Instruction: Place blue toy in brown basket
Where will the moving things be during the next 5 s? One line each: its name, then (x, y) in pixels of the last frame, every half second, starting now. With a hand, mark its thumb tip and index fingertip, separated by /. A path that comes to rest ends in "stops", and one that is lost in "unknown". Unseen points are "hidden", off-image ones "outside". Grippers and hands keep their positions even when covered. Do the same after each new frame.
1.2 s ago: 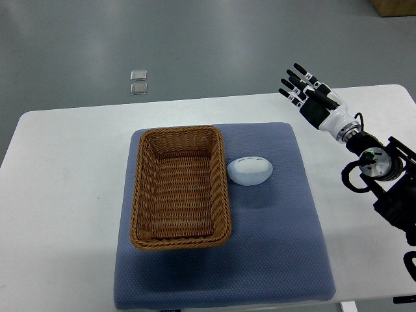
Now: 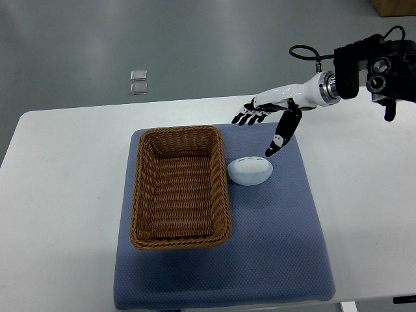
light blue plush toy: (250, 171) (250, 171) (250, 171) (250, 171) (250, 172) (245, 164) (217, 114) (156, 150) (163, 166) (171, 176) (173, 196)
five-fingered robot hand: (267, 155)/(233, 122) (262, 165)/(229, 134) (264, 172)/(235, 142) (265, 181)/(238, 151) (261, 184)/(238, 156) (250, 171)/(237, 148) (224, 119)/(211, 93) (163, 154)/(146, 129) (169, 170)/(156, 148) (176, 183)/(159, 159) (169, 161)/(150, 134)

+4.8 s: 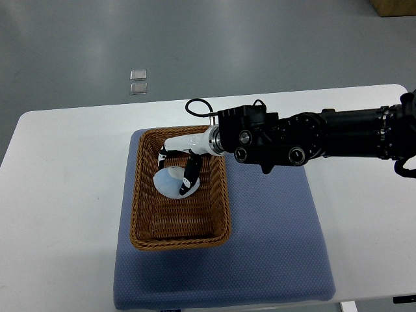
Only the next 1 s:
light blue plush toy: (176, 182) (169, 218) (168, 214)
five-fingered robot hand: (181, 193)/(160, 166) (150, 112)/(133, 85) (252, 53)/(234, 26)

